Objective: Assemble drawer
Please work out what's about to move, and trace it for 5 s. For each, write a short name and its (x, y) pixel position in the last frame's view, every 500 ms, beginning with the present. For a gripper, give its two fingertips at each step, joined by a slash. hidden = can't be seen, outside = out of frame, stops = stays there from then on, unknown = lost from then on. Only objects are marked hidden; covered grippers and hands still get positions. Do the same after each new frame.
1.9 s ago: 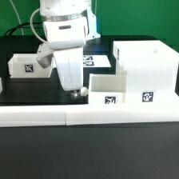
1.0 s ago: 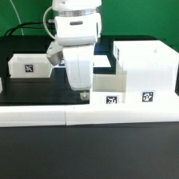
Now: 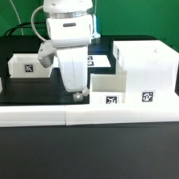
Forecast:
white drawer with knob: (110, 93) (110, 93) (121, 93) (127, 93) (128, 93) (134, 93) (136, 93) stops
gripper: (77, 97)/(76, 84) (79, 99)/(77, 85) (91, 98)/(87, 84) (100, 99)/(94, 85) (85, 95)/(81, 81) (94, 96)/(89, 81) (101, 98)/(99, 82) (80, 94)/(80, 82) (71, 88)/(72, 78) (57, 74)/(64, 67) (42, 63)/(60, 60)

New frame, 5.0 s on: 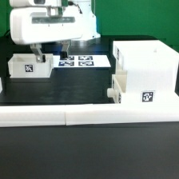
white drawer with knob: (31, 66) (31, 66) (31, 66) (31, 66) (31, 66) (31, 66) (31, 66) (33, 66) (35, 66) (41, 64) (56, 59)
gripper: (42, 63)/(60, 60) (39, 53)/(63, 51) (38, 53)/(64, 51) (34, 58)/(58, 56) (34, 58)/(58, 56) (40, 65)/(63, 64) (42, 67)/(65, 66) (52, 67)/(55, 67) (52, 67)/(54, 67) (61, 63)/(63, 63) (73, 59)/(75, 58)

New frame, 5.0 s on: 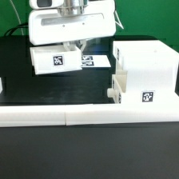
white drawer with knob: (56, 59) (60, 60) (69, 63) (77, 65) (86, 67) (87, 69) (92, 72) (97, 74) (101, 75) (103, 75) (105, 75)
gripper: (73, 59)/(75, 58) (74, 59)/(75, 59) (75, 60)/(76, 60) (73, 61)/(74, 61) (72, 64)/(72, 64) (75, 68)/(75, 67) (81, 71)/(81, 70) (84, 71)/(84, 70) (86, 71)/(86, 70) (88, 71)/(88, 70) (90, 71)/(90, 71)

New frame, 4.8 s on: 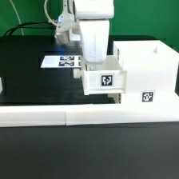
white drawer with knob: (104, 75) (107, 75) (110, 74) (111, 74) (111, 74) (111, 74) (111, 74) (112, 74) (114, 75) stops
gripper: (89, 71)/(89, 70) (90, 71)/(90, 71) (94, 71)/(94, 70) (95, 73)/(93, 67) (94, 60)/(90, 51) (78, 53)/(75, 45) (64, 67)/(61, 57) (73, 73)/(70, 61) (84, 75)/(83, 62) (80, 74)/(80, 61) (75, 69)/(75, 57)

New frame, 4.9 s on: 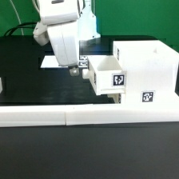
white drawer with knob: (114, 75) (116, 74) (117, 73) (117, 74) (117, 74) (122, 74) (131, 74) (135, 74) (139, 74) stops
gripper: (74, 72)/(74, 59) (85, 68)/(85, 55) (88, 68)/(89, 55) (76, 71)/(76, 58) (76, 72)/(75, 59) (85, 76)/(85, 62) (94, 79)/(93, 65) (95, 80)/(95, 65) (104, 78)/(104, 63) (82, 78)/(86, 65) (81, 77)/(86, 66)

